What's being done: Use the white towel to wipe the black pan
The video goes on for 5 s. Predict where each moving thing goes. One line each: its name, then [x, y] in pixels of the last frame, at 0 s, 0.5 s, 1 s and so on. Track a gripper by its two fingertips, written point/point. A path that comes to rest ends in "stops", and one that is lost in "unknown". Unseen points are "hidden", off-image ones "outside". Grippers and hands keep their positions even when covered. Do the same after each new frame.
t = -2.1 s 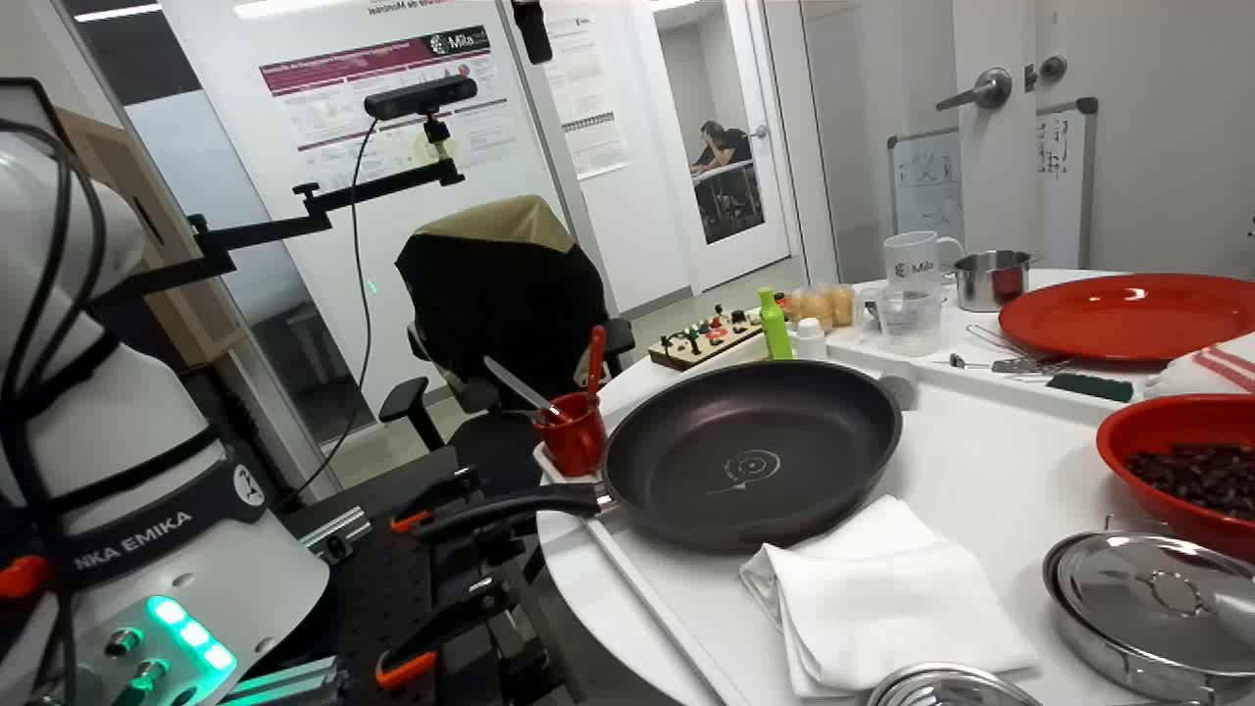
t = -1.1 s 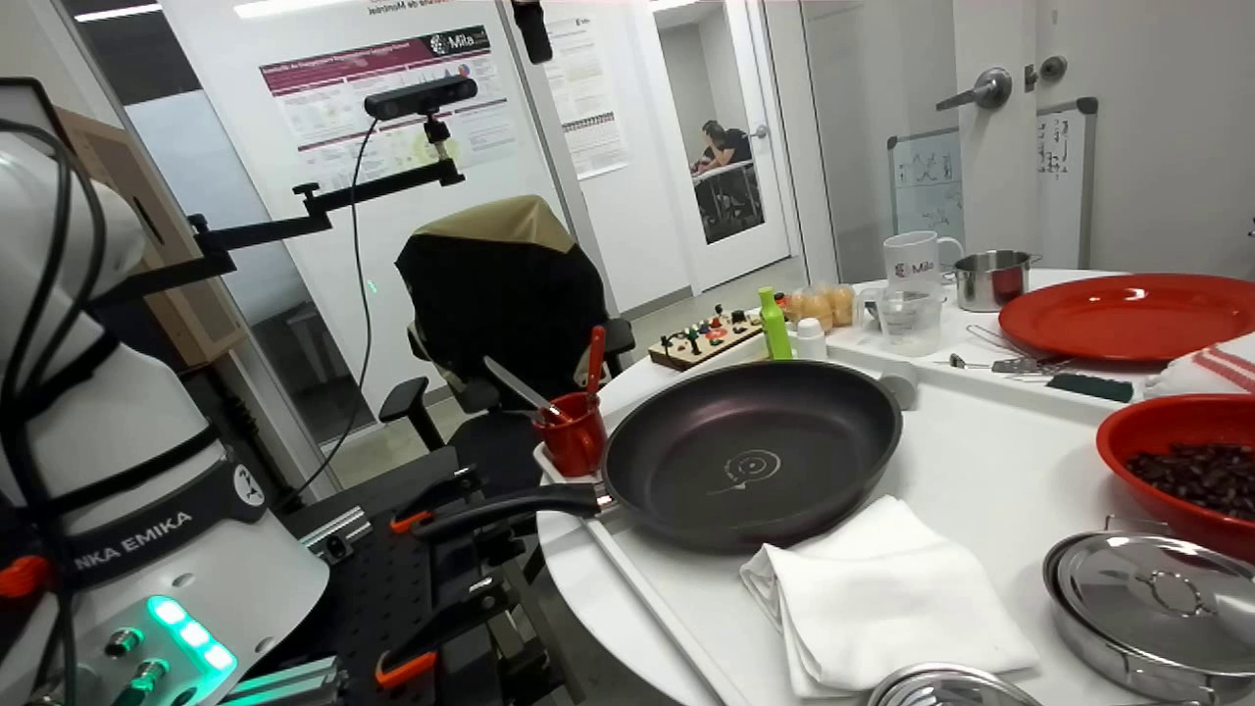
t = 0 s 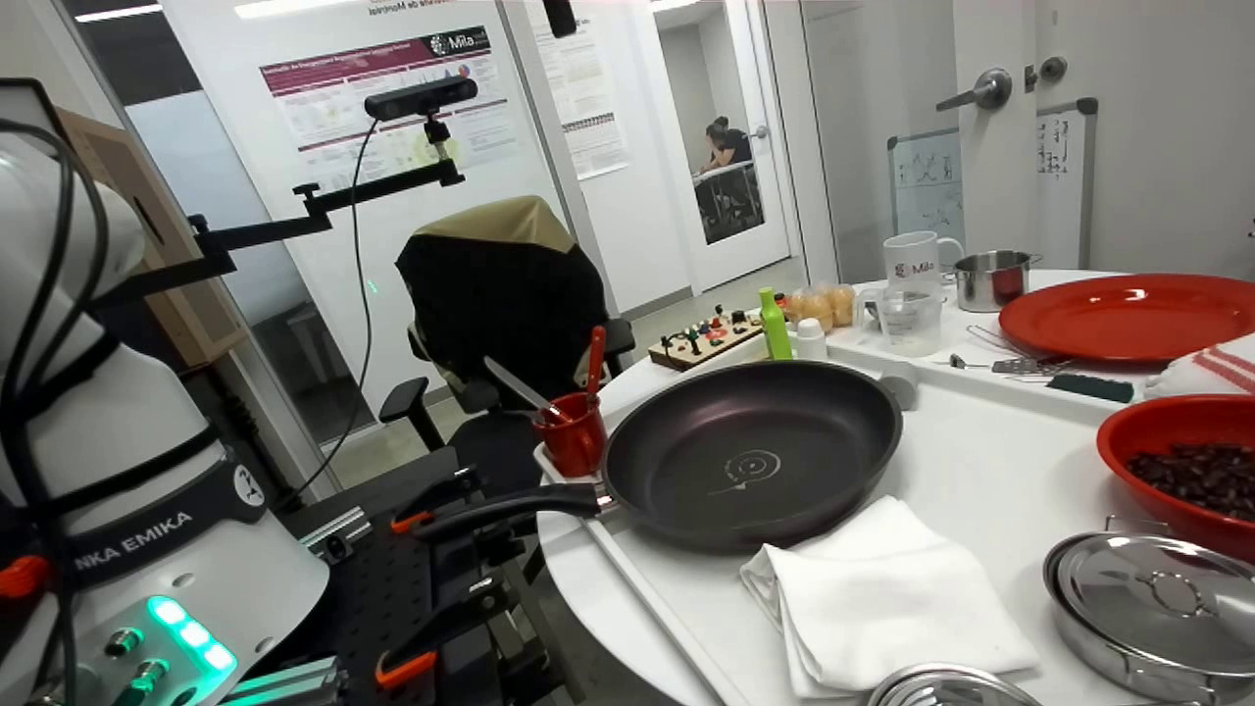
gripper: outside/[566, 33] outside/[639, 34] [758, 10]/[715, 87] [875, 15]/[788, 129] [869, 24]/[784, 132] [956, 127]/[838, 188] [1010, 352]/[878, 336] [998, 512]/[874, 461] [1002, 548]/[882, 494] [979, 588]/[869, 526] [909, 631]/[822, 570]

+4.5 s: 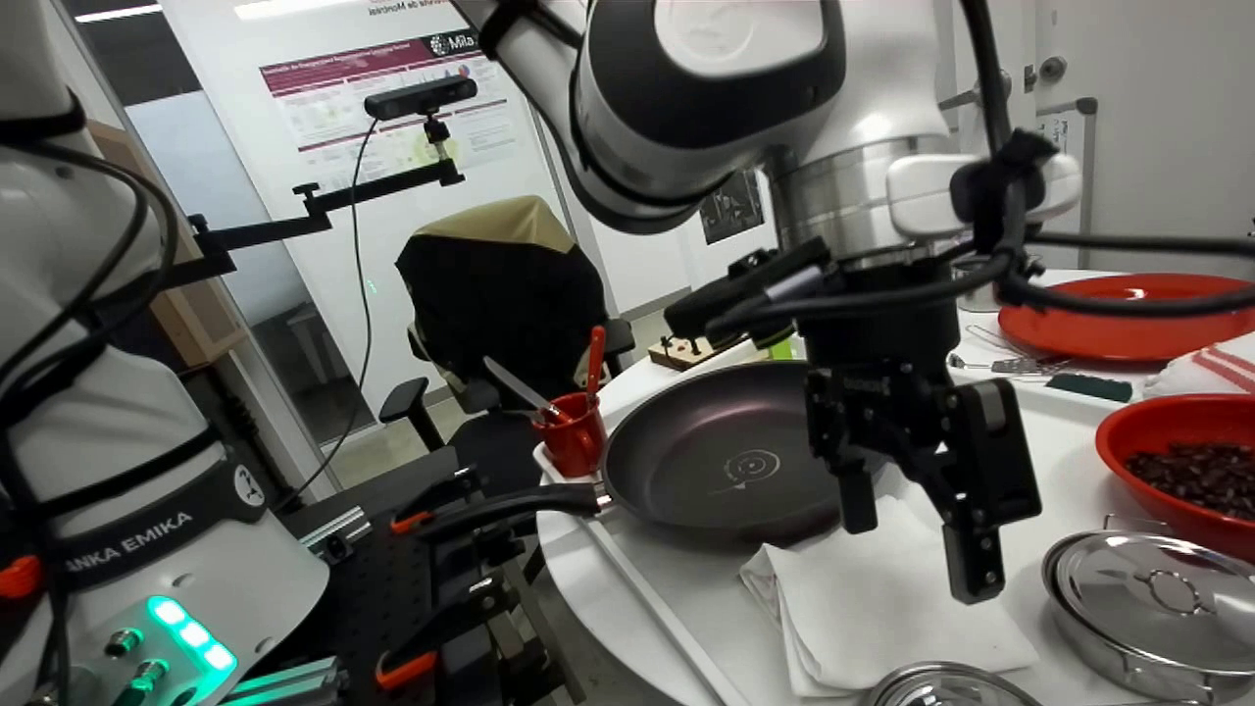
white towel: [886, 598] [886, 605] [886, 611] [881, 615] [885, 601] [894, 564] [898, 471] [870, 380] [801, 390] [770, 459] [778, 500]
gripper: [973, 594]/[866, 531] [907, 632]/[820, 571] [890, 634]/[824, 588] [859, 637]/[841, 624] [860, 632]/[844, 621] [869, 574]/[853, 564] [876, 484]/[859, 477] [849, 385]/[833, 381] [776, 385]/[763, 383] [743, 486]/[731, 481] [769, 522]/[756, 516]

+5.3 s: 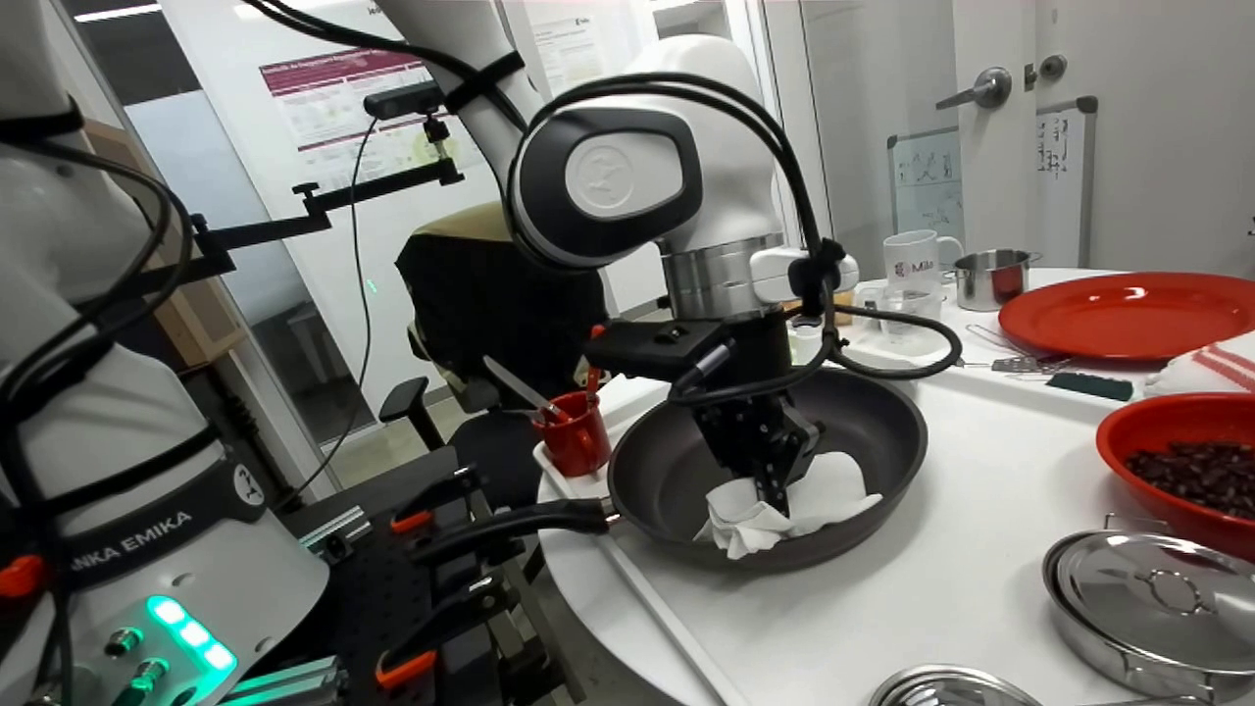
white towel: [788, 504] [744, 504] [721, 500] [728, 485] [755, 464] [781, 443] [826, 443] [843, 478] [831, 494] [759, 490] [702, 482]
gripper: [774, 525]/[762, 519] [732, 526]/[720, 521] [705, 520]/[693, 516] [694, 499]/[682, 497] [697, 478]/[685, 477] [760, 454]/[748, 453] [822, 448]/[809, 448] [860, 491]/[846, 489] [836, 511]/[822, 509] [758, 505]/[745, 504] [710, 492]/[698, 492]

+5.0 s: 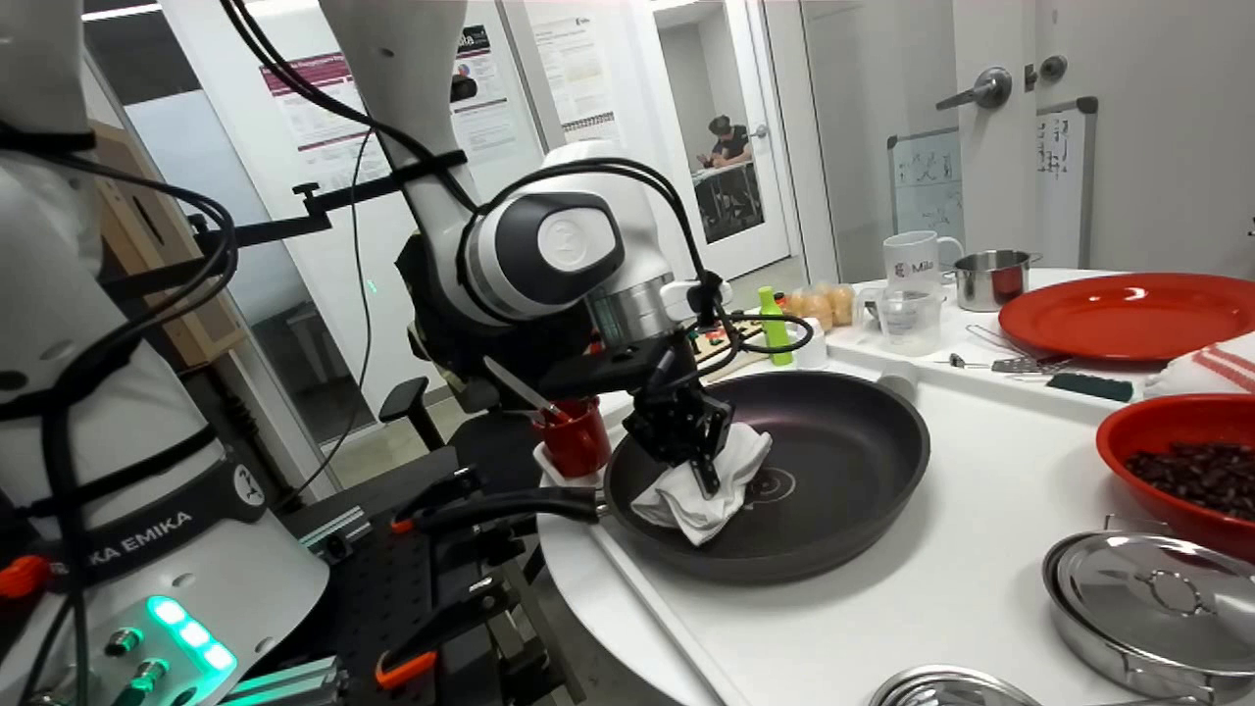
white towel: [702, 482] [742, 487] [789, 494] [808, 498] [777, 485] [746, 470] [725, 460] [736, 452] [794, 449] [831, 464] [821, 491]
gripper: [710, 492]/[698, 492] [722, 492]/[710, 492] [794, 506]/[781, 504] [812, 519]/[798, 517] [779, 498]/[766, 497] [745, 476]/[733, 476] [732, 468]/[720, 469] [741, 459]/[730, 461] [794, 457]/[781, 459] [846, 469]/[833, 470] [840, 516]/[824, 516]

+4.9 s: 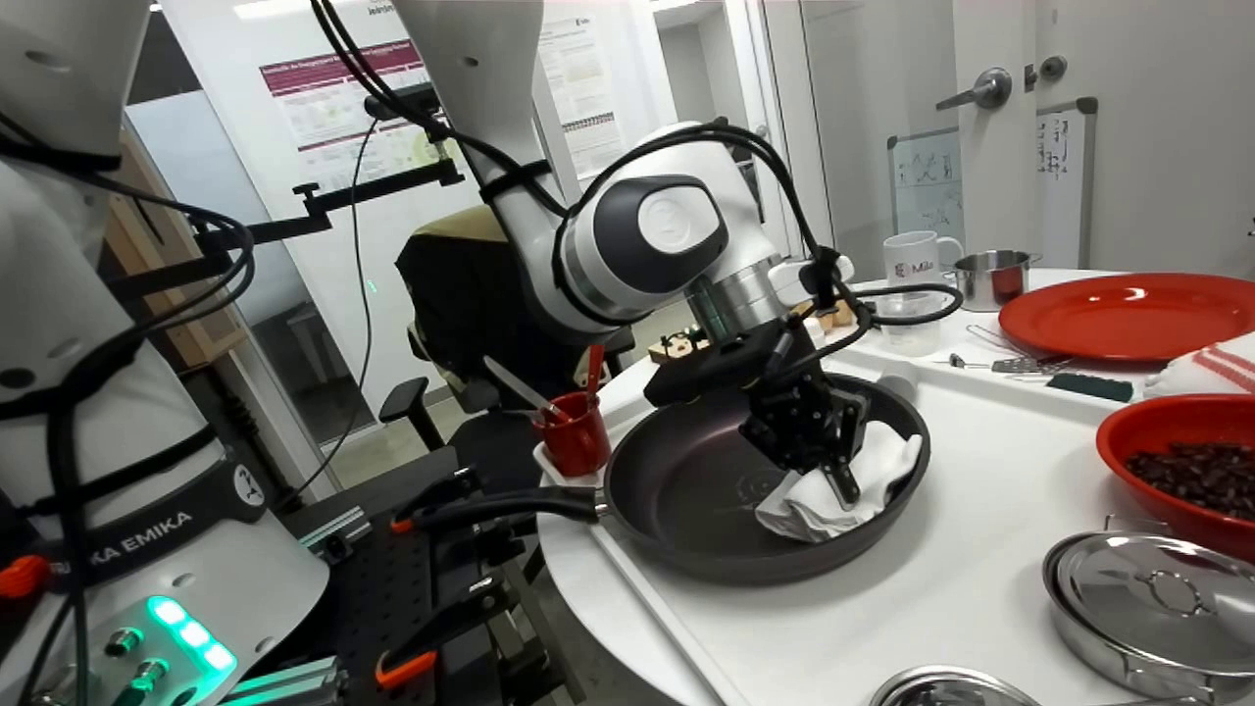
white towel: [835, 484] [781, 509] [725, 513] [684, 506] [689, 499] [735, 492] [789, 500] [805, 465] [851, 384] [922, 327] [977, 343]
gripper: [848, 502]/[833, 503] [794, 540]/[779, 541] [729, 536]/[714, 538] [690, 520]/[677, 523] [691, 512]/[679, 514] [745, 499]/[732, 501] [794, 512]/[780, 514] [801, 478]/[787, 480] [838, 381]/[824, 384] [912, 335]/[895, 338] [969, 327]/[949, 331]

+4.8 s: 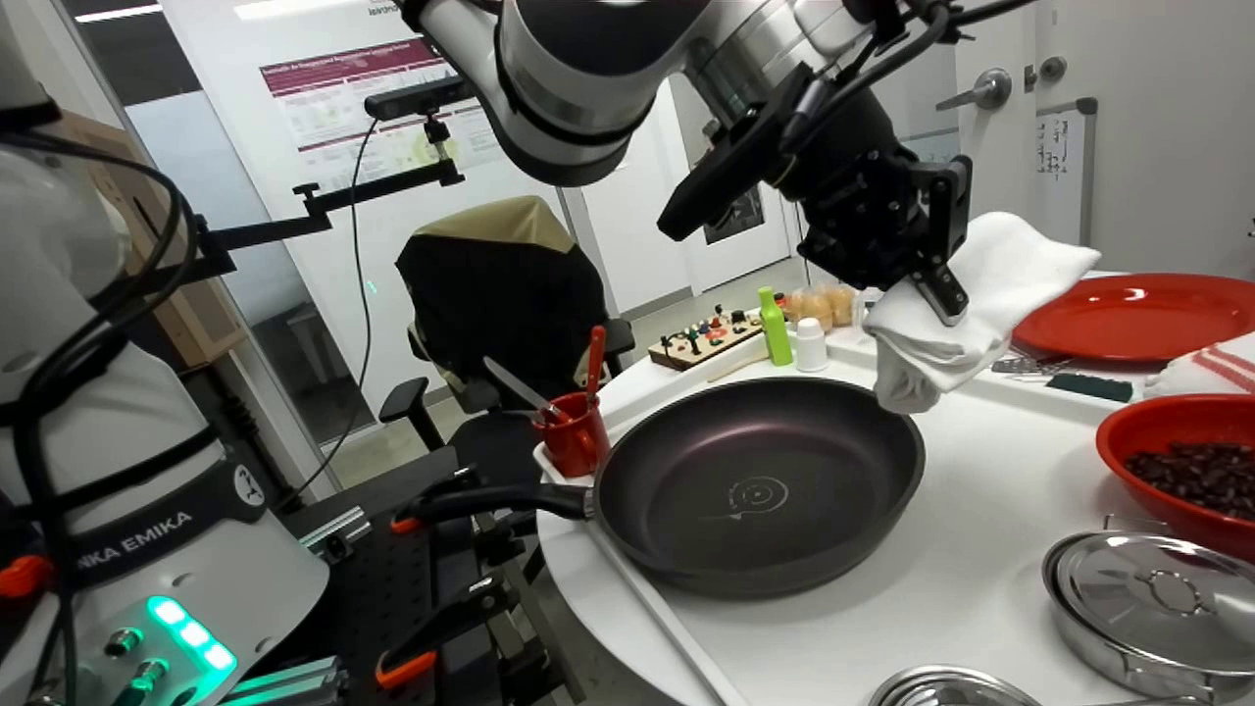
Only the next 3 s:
white towel: [969, 306] [989, 398] [1000, 490] [960, 566] [941, 592] [943, 604] [943, 606]
gripper: [955, 319]/[935, 323] [981, 387]/[959, 388] [977, 498]/[953, 496] [931, 579]/[909, 574] [915, 595]/[895, 590] [915, 585]/[882, 577] [955, 571]/[858, 549]

